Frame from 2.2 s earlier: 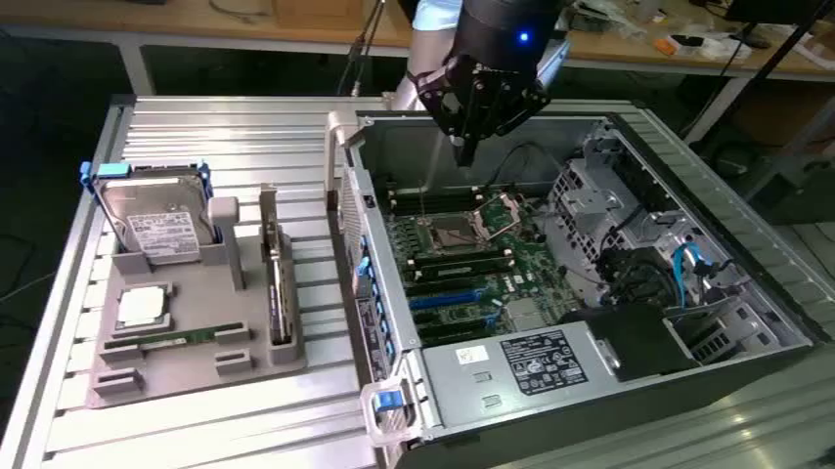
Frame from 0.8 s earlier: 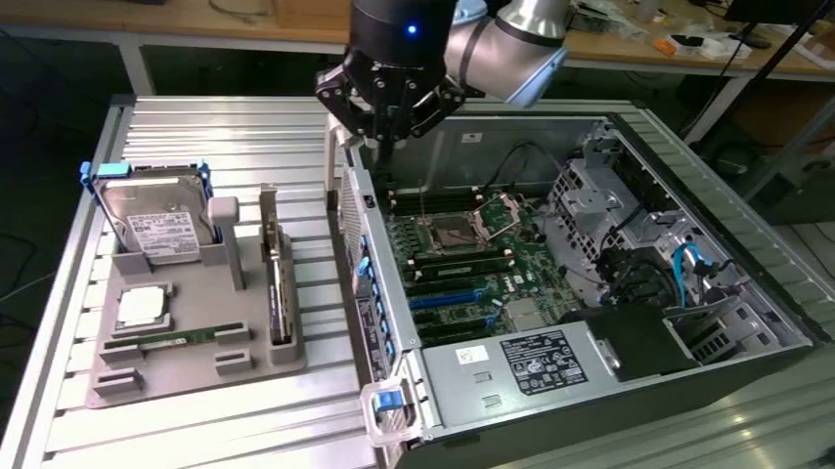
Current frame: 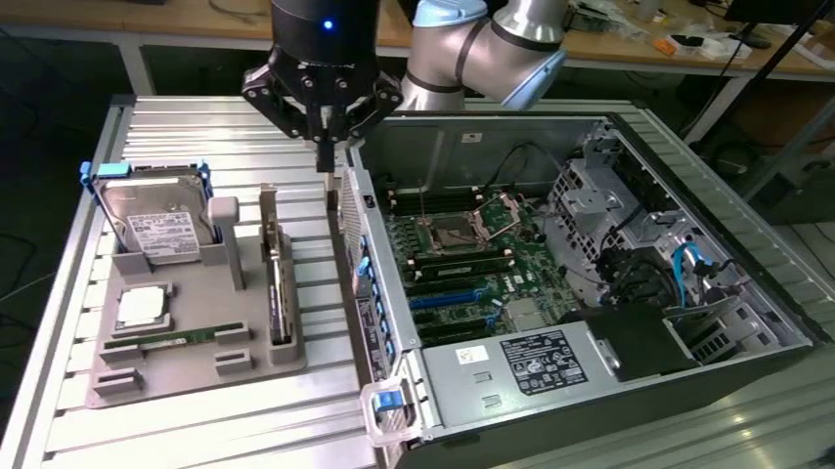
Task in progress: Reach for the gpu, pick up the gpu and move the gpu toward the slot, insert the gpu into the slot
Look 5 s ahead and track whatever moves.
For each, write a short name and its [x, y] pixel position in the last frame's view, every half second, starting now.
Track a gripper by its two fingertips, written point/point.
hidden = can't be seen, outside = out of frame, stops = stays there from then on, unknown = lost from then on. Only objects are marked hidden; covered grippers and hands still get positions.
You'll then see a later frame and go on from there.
gripper: [334, 162]/[334, 163] [288, 165]/[287, 165] [262, 167]/[261, 167] [247, 168]/[247, 168] [247, 168]/[246, 168] [247, 168]/[245, 168] [262, 167]/[229, 168] [273, 170]/[214, 171] [274, 176]/[215, 179] [274, 191]/[218, 194] [276, 205]/[220, 208]

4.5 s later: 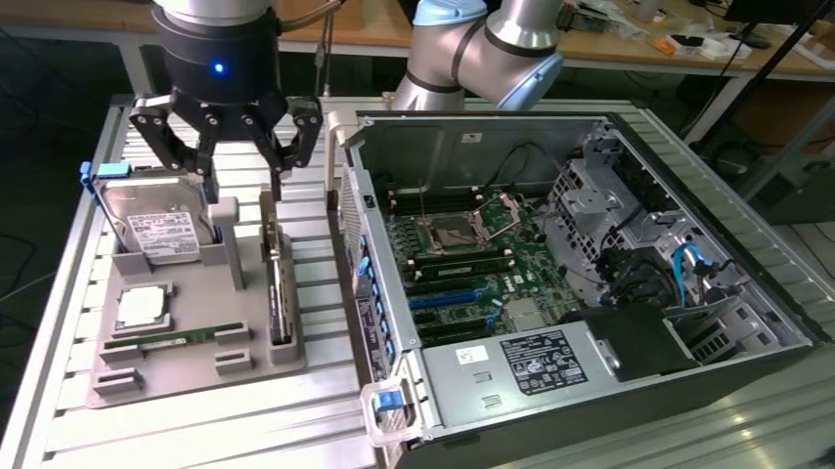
gripper: [274, 191]/[218, 194] [276, 205]/[220, 208] [288, 216]/[234, 219] [292, 224]/[239, 228] [293, 234]/[241, 238] [293, 240]/[243, 244] [294, 247]/[244, 251] [294, 252]/[245, 257] [295, 260]/[247, 264] [295, 266]/[248, 270] [296, 272]/[249, 277]

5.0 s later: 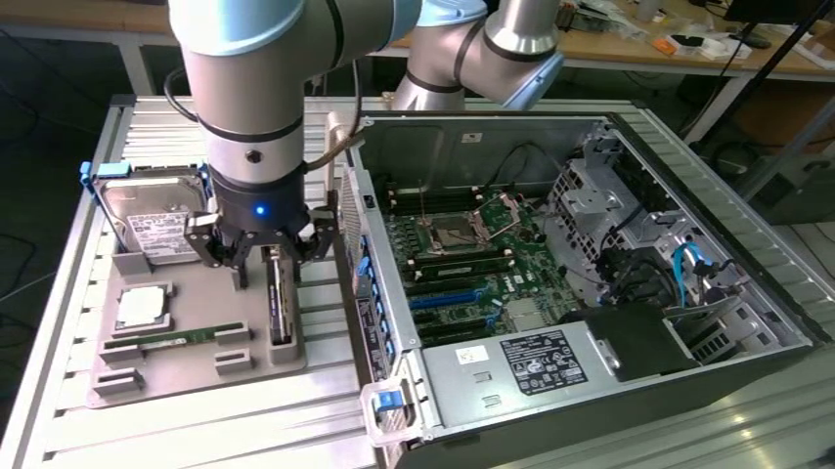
gripper: [296, 272]/[249, 277] [297, 278]/[250, 283] [299, 282]/[253, 287] [299, 282]/[253, 287] [291, 284]/[261, 287] [284, 285]/[268, 286] [284, 285]/[268, 286] [284, 282]/[268, 284] [283, 276]/[267, 278] [283, 271]/[266, 273] [282, 268]/[265, 269]

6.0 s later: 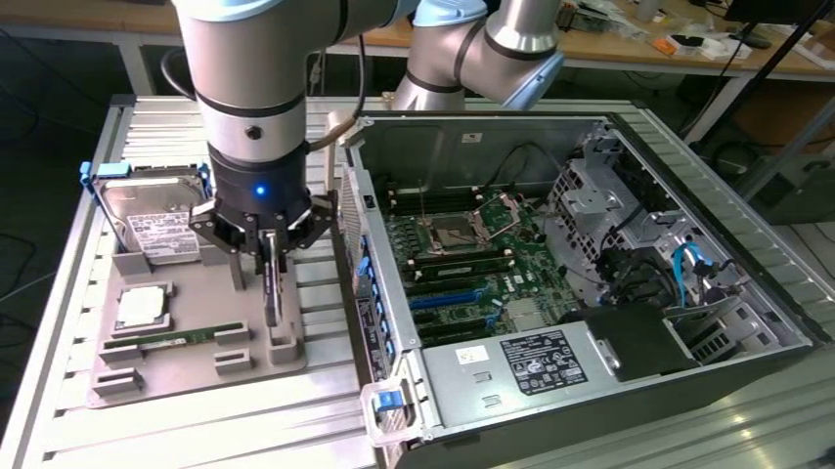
graphics card: [271, 261] [270, 253] [269, 246] [268, 239] [265, 223] [263, 206] [260, 188] [258, 168] [258, 153] [268, 150] [282, 147]
gripper: [282, 262]/[265, 264] [281, 257]/[264, 259] [280, 250]/[263, 251] [279, 240]/[261, 242] [277, 225]/[258, 226] [275, 203]/[255, 205] [273, 186]/[252, 187] [271, 169]/[249, 170] [269, 153]/[246, 153] [282, 151]/[260, 151] [297, 149]/[275, 150]

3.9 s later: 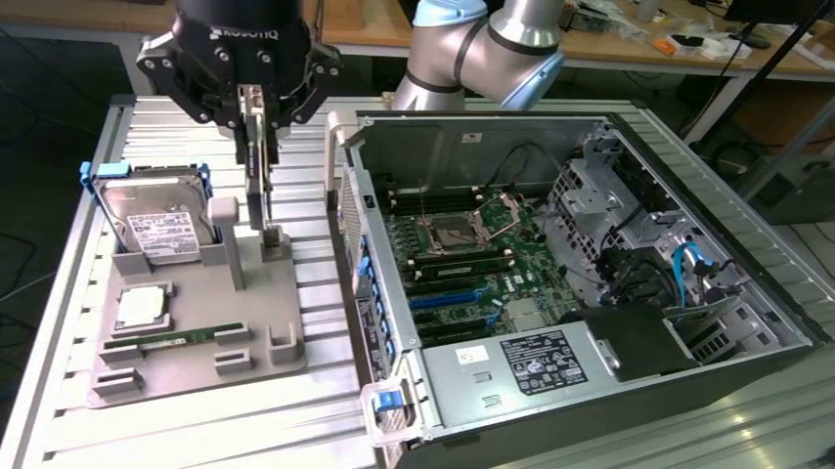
graphics card: [256, 154] [266, 150] [279, 148] [296, 146] [315, 146] [336, 146] [356, 146] [376, 146] [396, 146] [416, 147] [434, 147]
gripper: [269, 155]/[247, 155] [279, 151]/[257, 151] [294, 149]/[272, 150] [307, 148]/[286, 148] [323, 147]/[302, 148] [340, 147]/[319, 147] [360, 146]/[341, 147] [376, 146]/[357, 146] [397, 146]/[378, 146] [419, 146]/[400, 146] [436, 146]/[418, 146]

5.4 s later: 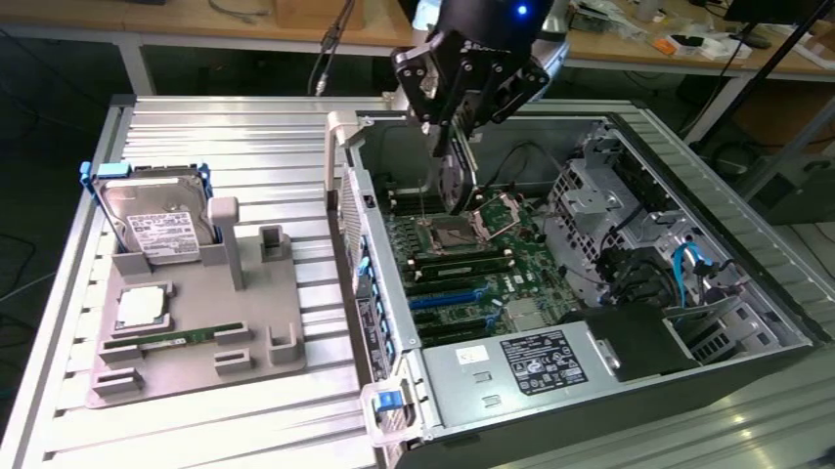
graphics card: [453, 147] [475, 148] [497, 149] [521, 151] [535, 152] [540, 152] [540, 152] [539, 152] [536, 152] [530, 150] [524, 149]
gripper: [454, 146]/[437, 146] [480, 146]/[463, 146] [499, 146]/[483, 146] [526, 145]/[510, 145] [545, 145]/[530, 145] [546, 145]/[531, 145] [545, 144]/[531, 146] [544, 144]/[530, 147] stops

